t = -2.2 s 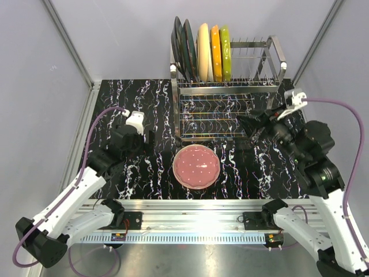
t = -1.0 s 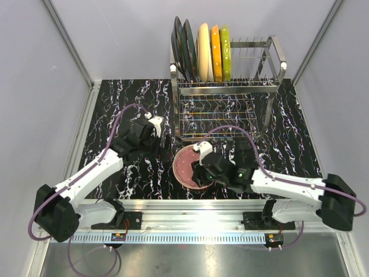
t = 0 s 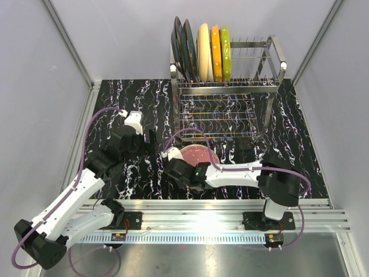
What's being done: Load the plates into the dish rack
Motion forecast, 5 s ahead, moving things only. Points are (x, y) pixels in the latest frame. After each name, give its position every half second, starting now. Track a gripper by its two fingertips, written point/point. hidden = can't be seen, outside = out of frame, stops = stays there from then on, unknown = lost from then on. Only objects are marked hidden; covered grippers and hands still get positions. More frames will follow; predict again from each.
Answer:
robot's left gripper: (137, 141)/(158, 143) (137, 141)/(157, 143) (144, 145)/(164, 147) (165, 155)/(181, 155) (173, 162)/(188, 161) (180, 164)/(191, 163) (182, 165)/(186, 164) (181, 165)/(184, 165) (180, 165)/(183, 164) (179, 165)/(182, 164) (181, 161)/(184, 161)
robot's right gripper: (179, 179)/(182, 177) (180, 177)/(180, 176) (184, 176)/(184, 175) (183, 176)/(184, 175) (184, 176)/(184, 176) (184, 179)/(184, 179) (184, 182)/(184, 182) (181, 184)/(189, 180) (175, 190)/(192, 178) (182, 187)/(201, 179) (186, 183)/(201, 176)

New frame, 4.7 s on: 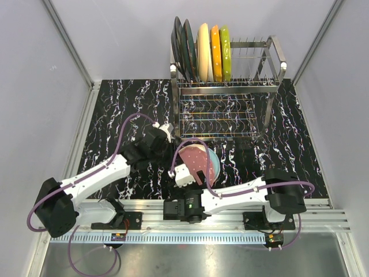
pink polka-dot plate: (196, 167) (198, 166) (201, 166) (203, 166) (198, 170) (196, 169) (195, 170) (194, 170) (193, 171) (187, 162) (188, 121)
robot's left gripper: (180, 163)/(183, 162) (181, 160)/(185, 159) (185, 159)/(188, 159) (188, 160)/(191, 160) (186, 162)/(193, 162) (182, 161)/(192, 162) (180, 159)/(193, 160) (178, 155)/(193, 157) (173, 148)/(189, 150) (141, 137)/(161, 141) (127, 143)/(149, 146)
robot's right gripper: (185, 185)/(203, 178) (186, 180)/(197, 174) (187, 178)/(195, 173) (190, 178)/(196, 173) (183, 177)/(188, 173) (182, 176)/(186, 172) (182, 175)/(186, 173) (180, 178)/(184, 175) (178, 179)/(182, 176) (181, 166)/(185, 163) (180, 127)/(185, 124)

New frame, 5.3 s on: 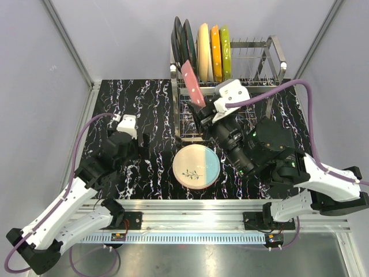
pink polka-dot plate: (194, 86) (246, 45) (251, 44) (248, 45) (244, 37) (237, 40) (235, 45) stops
robot's right gripper: (190, 100)/(196, 96) (239, 47)/(246, 46) (257, 29)/(263, 29) (240, 31)/(245, 30) (236, 23)/(241, 22) (231, 24)/(236, 24) (229, 31)/(233, 31) (230, 31)/(234, 31) (232, 27)/(237, 27) (231, 31)/(236, 32) (232, 32)/(236, 33)

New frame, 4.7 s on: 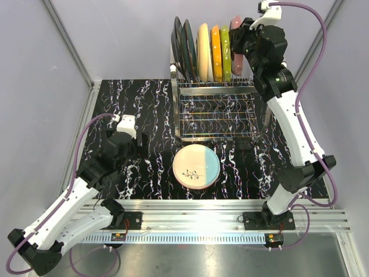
pink polka-dot plate: (237, 46) (237, 46) (238, 47) (238, 48) (239, 48) (240, 47) (239, 45) (238, 48) (236, 51) (234, 53) (233, 53)
robot's right gripper: (231, 31)/(235, 32) (232, 33)/(236, 33) (231, 33)/(235, 33) (232, 40)/(237, 40) (232, 37)/(236, 36) (233, 33)/(237, 33) (233, 30)/(238, 30) (234, 29)/(238, 30) (231, 36)/(235, 36) (230, 38)/(234, 39) (228, 36)/(236, 38)

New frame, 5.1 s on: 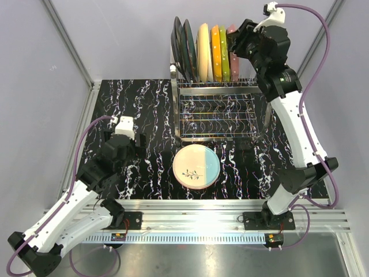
robot's left gripper: (121, 141)/(143, 143) (121, 141)/(143, 142) (117, 141)/(140, 142) (113, 141)/(136, 140) (112, 141)/(135, 140) (113, 141)/(136, 140) (117, 141)/(140, 141) (137, 146)/(157, 146) (151, 159)/(168, 157) (159, 160)/(172, 159) (160, 159)/(172, 158)
robot's right gripper: (227, 36)/(238, 38) (237, 37)/(250, 37) (213, 133)/(217, 130) (190, 179)/(195, 175) (181, 183)/(187, 179) (180, 182)/(180, 182) (177, 181)/(177, 181) (195, 178)/(199, 177) (223, 177)/(227, 177) (217, 171)/(224, 173) (216, 171)/(218, 172)

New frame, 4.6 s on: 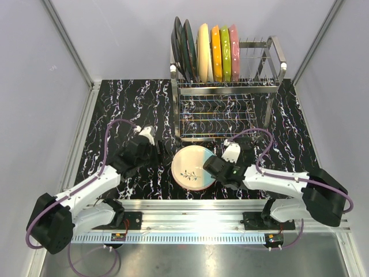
cream and blue plate with leaf motif: (195, 167) (194, 167) (192, 168) (189, 169) (186, 168) (184, 167) (184, 165) stops
robot's left gripper: (160, 160)/(172, 158) (160, 159)/(173, 158) (159, 165)/(173, 163) (161, 167)/(175, 165) (164, 170)/(177, 168) (164, 171)/(170, 169) (164, 164)/(167, 163) (166, 160)/(168, 160) (166, 160)/(168, 159) (165, 159)/(167, 158) (166, 156)/(171, 154)
robot's right gripper: (216, 171)/(223, 172) (217, 171)/(217, 171) (216, 171)/(216, 171) (214, 170)/(214, 170) (208, 169)/(208, 169) (206, 168)/(208, 169) (201, 168)/(208, 170) (195, 167)/(210, 166) (171, 182)/(187, 172) (172, 178)/(182, 171) (177, 174)/(182, 171)

